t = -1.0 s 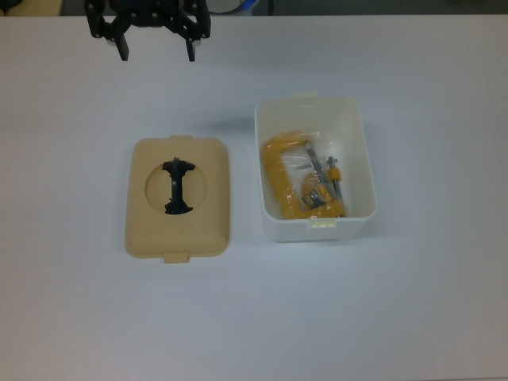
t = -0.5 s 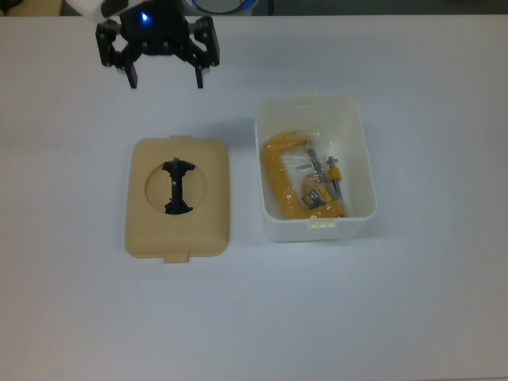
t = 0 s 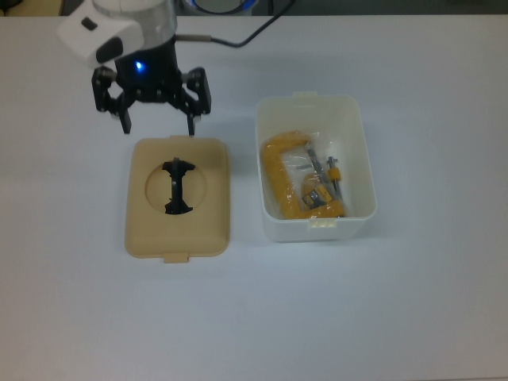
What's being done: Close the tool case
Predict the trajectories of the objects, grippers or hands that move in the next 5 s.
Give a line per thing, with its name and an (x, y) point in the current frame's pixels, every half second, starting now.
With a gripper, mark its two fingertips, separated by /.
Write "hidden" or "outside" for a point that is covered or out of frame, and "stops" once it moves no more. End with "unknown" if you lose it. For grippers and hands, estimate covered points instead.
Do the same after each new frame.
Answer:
tan case lid with black handle: (178, 198) (178, 198) (178, 198) (178, 198) (178, 198) (177, 199) (176, 201) (122, 158) (193, 141) (274, 136) (299, 142)
gripper: (131, 129)/(190, 131) (138, 145)/(191, 148) (154, 154)/(204, 157) (162, 163)/(209, 165) (163, 176)/(204, 177) (169, 180)/(188, 180) (175, 181)/(181, 181) (110, 132)/(116, 132) (177, 109)/(184, 109) (287, 103)/(293, 103) (294, 109)/(301, 108)

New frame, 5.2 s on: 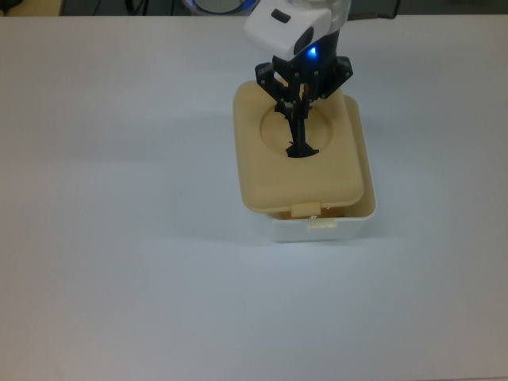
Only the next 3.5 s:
tan case lid with black handle: (298, 146) (317, 153) stops
gripper: (296, 115)/(303, 115) (317, 125)/(324, 125) (312, 125)/(330, 124) (295, 122)/(345, 120) (264, 109)/(323, 110) (137, 80)/(199, 88) (144, 18)/(206, 24) (138, 27)/(199, 33)

